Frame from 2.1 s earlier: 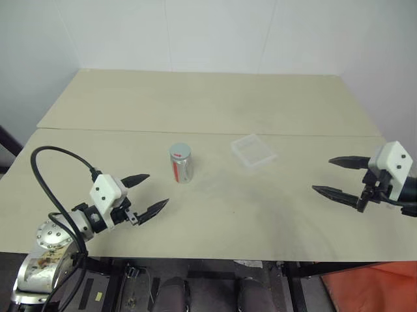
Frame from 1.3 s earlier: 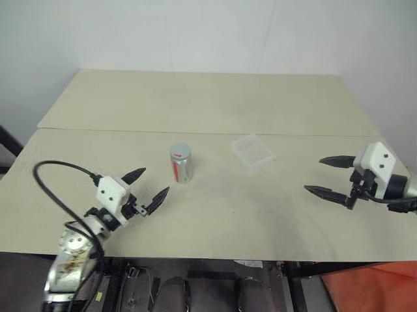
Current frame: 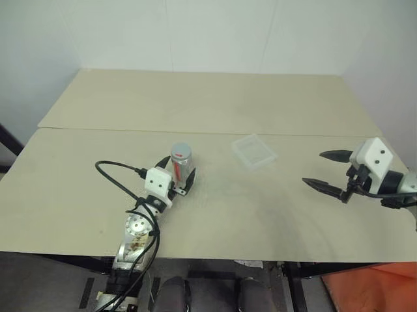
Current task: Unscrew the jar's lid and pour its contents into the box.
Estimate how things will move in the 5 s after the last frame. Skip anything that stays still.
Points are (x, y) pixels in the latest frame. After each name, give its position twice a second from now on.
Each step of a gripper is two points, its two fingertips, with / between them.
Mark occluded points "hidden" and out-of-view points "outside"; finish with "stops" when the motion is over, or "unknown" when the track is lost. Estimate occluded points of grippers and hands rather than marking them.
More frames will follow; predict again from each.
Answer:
silver jar with red stripe: (182, 165) (182, 165) (182, 164) (191, 164) (208, 167) (216, 171) (217, 171) (219, 173) (223, 179) (226, 184) (232, 192)
gray lid with red arrow: (180, 151) (180, 151) (181, 150) (190, 149) (209, 153) (218, 156) (219, 156) (221, 159) (225, 166) (229, 172) (235, 182)
left gripper: (171, 155)/(195, 168) (174, 150)/(197, 161) (176, 153)/(194, 159) (185, 153)/(203, 159) (202, 157)/(220, 166) (211, 160)/(228, 171) (213, 160)/(229, 171) (215, 162)/(232, 174) (220, 168)/(235, 182) (224, 173)/(239, 190) (231, 181)/(245, 200)
right gripper: (302, 179)/(319, 154) (301, 181)/(319, 157) (296, 175)/(315, 151) (264, 160)/(284, 139) (215, 158)/(237, 141) (205, 162)/(227, 146) (205, 160)/(226, 145) (208, 164)/(226, 147) (214, 174)/(226, 154) (219, 184)/(225, 161) (230, 197)/(225, 171)

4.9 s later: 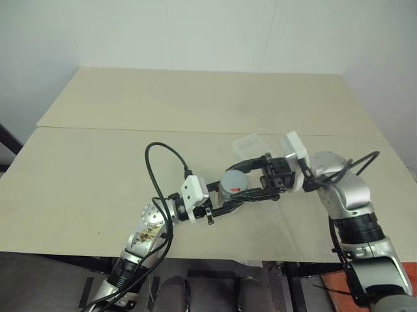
silver jar with red stripe: (232, 192) (236, 193) (229, 188) (225, 180) (224, 173) (224, 171) (226, 176) (231, 185) (233, 187) (229, 185) (228, 184)
gray lid with red arrow: (235, 181) (238, 183) (231, 177) (227, 167) (226, 160) (226, 158) (228, 164) (234, 173) (235, 175) (232, 174) (230, 172)
left gripper: (231, 181)/(245, 200) (235, 182)/(248, 201) (229, 175)/(243, 193) (223, 168)/(239, 182) (221, 162)/(238, 174) (220, 160)/(237, 171) (223, 165)/(239, 178) (230, 173)/(245, 189) (233, 174)/(248, 191) (229, 173)/(244, 191) (228, 172)/(243, 189)
right gripper: (229, 196)/(225, 171) (233, 200)/(224, 168) (248, 184)/(253, 150) (233, 174)/(247, 146) (216, 164)/(238, 142) (211, 160)/(232, 143) (214, 166)/(228, 150) (222, 180)/(228, 159) (230, 186)/(226, 162) (235, 185)/(228, 159) (242, 181)/(239, 151)

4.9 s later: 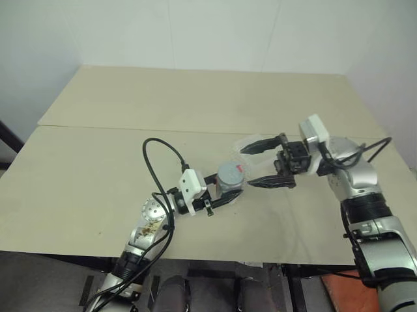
silver jar with red stripe: (229, 185) (227, 183) (226, 181) (228, 182) (228, 183) (226, 182) (222, 180) (219, 179) stops
gray lid with red arrow: (231, 173) (229, 170) (228, 169) (230, 170) (231, 171) (228, 169) (224, 168) stops
left gripper: (229, 172)/(244, 190) (226, 170)/(241, 187) (225, 169)/(240, 185) (226, 170)/(241, 186) (227, 170)/(242, 187) (224, 169)/(239, 186) (221, 169)/(236, 184) (218, 167)/(233, 183) stops
right gripper: (247, 183)/(240, 152) (227, 175)/(237, 147) (213, 170)/(233, 145) (209, 174)/(230, 149) (212, 175)/(231, 149) (214, 175)/(233, 150) (217, 176)/(236, 152) (227, 170)/(246, 149) (235, 168)/(255, 147) (217, 175)/(235, 148) (216, 176)/(233, 150)

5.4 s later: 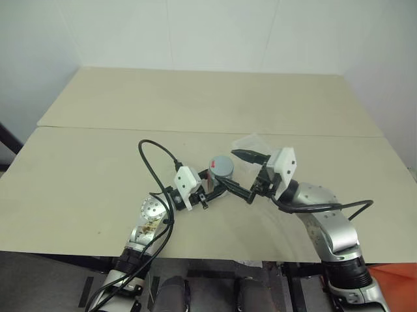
silver jar with red stripe: (220, 178) (218, 180) (220, 179) (223, 180) (224, 182) (224, 182) (222, 177) (220, 169) (220, 160) (236, 142) (252, 125)
gray lid with red arrow: (222, 166) (219, 168) (222, 168) (225, 168) (226, 169) (225, 167) (243, 175) (273, 189) (293, 200) (296, 202) (298, 203)
left gripper: (218, 166)/(233, 181) (216, 167)/(232, 183) (219, 167)/(234, 182) (222, 167)/(237, 183) (223, 169)/(238, 185) (222, 169)/(237, 186) (220, 165)/(236, 181) (217, 158)/(233, 173) (218, 149)/(234, 162) (237, 133)/(250, 141) (256, 116)/(266, 121)
right gripper: (214, 176)/(231, 151) (231, 175)/(248, 151) (231, 181)/(246, 154) (219, 184)/(230, 154) (213, 179)/(223, 154) (211, 174)/(221, 154) (228, 179)/(240, 163) (258, 190)/(272, 179) (277, 198)/(293, 190) (279, 186)/(301, 179) (281, 175)/(308, 168)

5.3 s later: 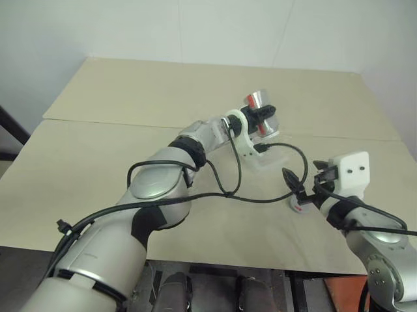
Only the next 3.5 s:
silver jar with red stripe: (262, 114) (252, 115) (234, 113) (218, 125) (215, 141) (215, 143) (216, 145) (213, 148)
gray lid with red arrow: (300, 204) (299, 204) (297, 203) (294, 202) (294, 202) stops
left gripper: (267, 107)/(276, 109) (253, 107)/(265, 111) (229, 106)/(245, 110) (212, 119)/(229, 124) (205, 137)/(223, 143) (195, 147)/(217, 155) (185, 157)/(210, 167) (152, 165)/(172, 187)
right gripper: (282, 168)/(313, 161) (283, 169)/(313, 163) (276, 171)/(305, 165) (266, 173)/(292, 166) (262, 177)/(288, 168) (260, 178)/(286, 168) (258, 179)/(283, 169) (303, 204)/(323, 178)

